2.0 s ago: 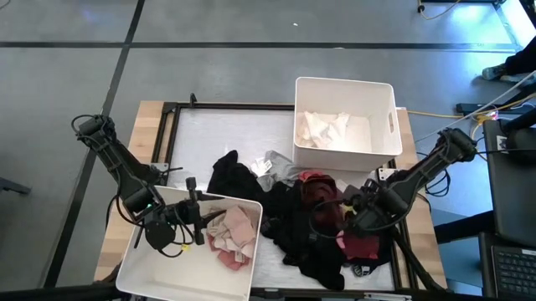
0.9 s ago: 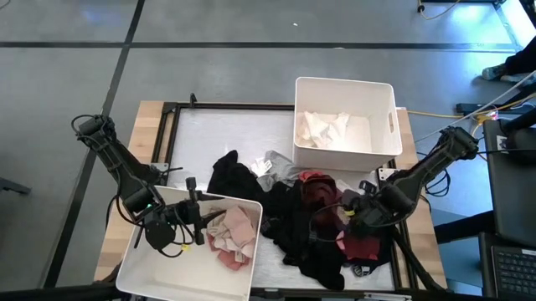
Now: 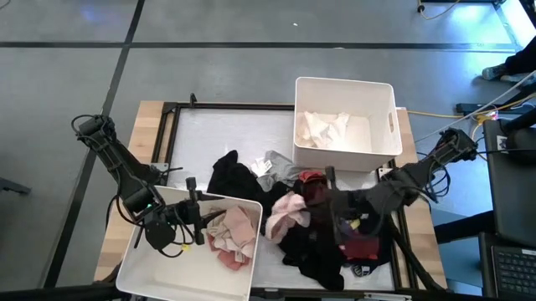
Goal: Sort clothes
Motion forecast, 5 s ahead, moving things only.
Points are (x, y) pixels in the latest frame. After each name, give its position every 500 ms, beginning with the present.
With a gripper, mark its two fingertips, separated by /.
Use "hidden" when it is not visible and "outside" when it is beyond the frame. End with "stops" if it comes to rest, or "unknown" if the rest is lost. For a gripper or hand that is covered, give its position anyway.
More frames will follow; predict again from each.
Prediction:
light pink garment: (286, 216) (255, 206) (242, 219) (236, 225) (235, 226) (232, 231) (224, 251) (216, 270) stops
robot's right gripper: (297, 208)/(297, 207) (268, 202)/(268, 201) (241, 215)/(240, 213) (240, 223)/(238, 214) (258, 201)/(256, 186) (276, 178)/(276, 164) (276, 173)/(277, 161) (272, 176)/(273, 165) (273, 181)/(273, 174) (272, 174)/(272, 173) (275, 156)/(275, 156)

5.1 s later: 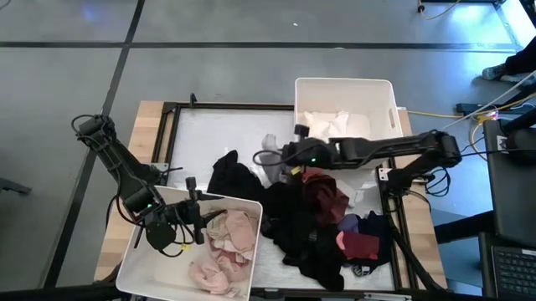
grey garment: (274, 162) (284, 144) (301, 124) (333, 106) (347, 103) (334, 124) (332, 132) stops
robot's right gripper: (277, 152)/(277, 151) (286, 129)/(286, 128) (315, 92)/(316, 91) (358, 69)/(359, 69) (353, 89)/(354, 88) (334, 103)/(335, 102) (327, 114)/(328, 113) (327, 118)/(331, 112) (328, 122)/(334, 114) (317, 171)/(321, 160) (327, 209)/(330, 198)

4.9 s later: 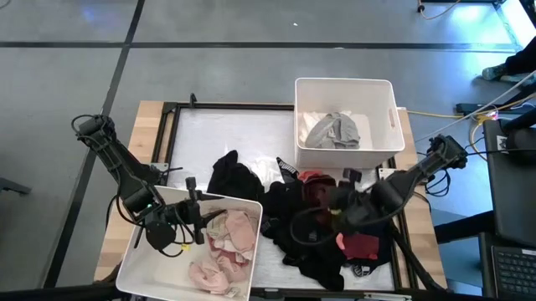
dark maroon garment: (322, 196) (322, 196) (321, 196) (319, 194) (310, 188) (300, 184) (287, 186) (272, 194) (264, 208) (249, 215) (233, 229)
robot's right gripper: (328, 204)/(331, 193) (322, 206)/(325, 196) (320, 194)/(324, 185) (322, 190)/(323, 188) (315, 183)/(315, 182) (299, 176)/(299, 175) (280, 176)/(281, 175) (267, 187)/(267, 185) (275, 206)/(275, 204) (246, 206)/(246, 204) (240, 224)/(239, 222)

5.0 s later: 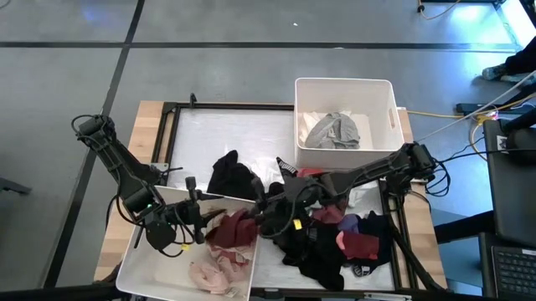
dusty rose garment: (330, 208) (330, 208) (330, 208) (330, 208) (329, 209) (328, 209) (327, 208) (327, 209) (309, 201) (294, 206) (297, 213)
white garment: (343, 195) (343, 195) hidden hidden hidden hidden hidden (312, 182) (302, 182) (282, 191) (287, 200)
robot's right gripper: (240, 224)/(239, 222) (246, 217)/(243, 206) (286, 202)/(285, 188) (326, 197)/(329, 186) (335, 198)/(341, 188) (335, 202)/(340, 194) (336, 194)/(337, 193) (319, 191)/(319, 189) (305, 190)/(306, 188) (285, 198)/(285, 196) (300, 206)/(300, 204)

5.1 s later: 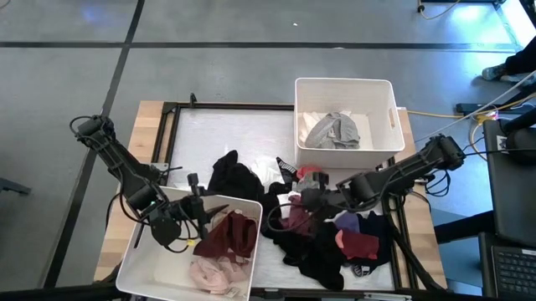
dusty rose garment: (299, 215) (301, 207) (299, 205) (298, 203) (296, 201) (286, 206) (267, 212) (246, 218) (236, 224) (234, 226) (230, 227)
white garment: (290, 202) (287, 200) (288, 199) (288, 198) (288, 197) (295, 191) stops
robot's right gripper: (302, 206)/(302, 204) (302, 196)/(304, 185) (304, 226)/(303, 211) (301, 217)/(300, 209) (298, 210)/(298, 208) (291, 207)/(291, 206) (275, 207)/(275, 205) (247, 208)/(247, 206) (242, 225)/(241, 223) (249, 227)/(245, 215) (286, 214)/(284, 199)

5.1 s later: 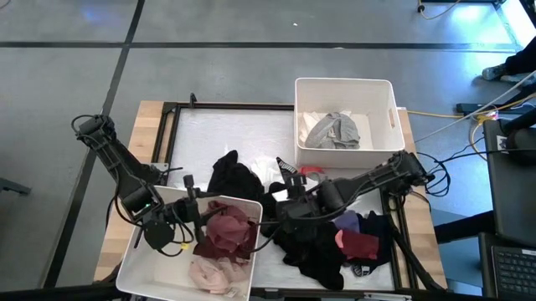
white garment: (294, 191) (294, 193) (294, 193) (294, 191) (293, 183) (300, 163) (311, 127) (315, 127) (318, 127) (321, 127) (322, 125)
robot's right gripper: (291, 214)/(289, 200) (300, 219)/(299, 205) (291, 216)/(291, 203) (291, 207)/(291, 205) (292, 191)/(292, 191) (304, 153)/(304, 153) (326, 96)/(326, 96) (340, 90)/(340, 90) (330, 111)/(331, 110) (325, 116)/(334, 106) (291, 165)/(295, 149)

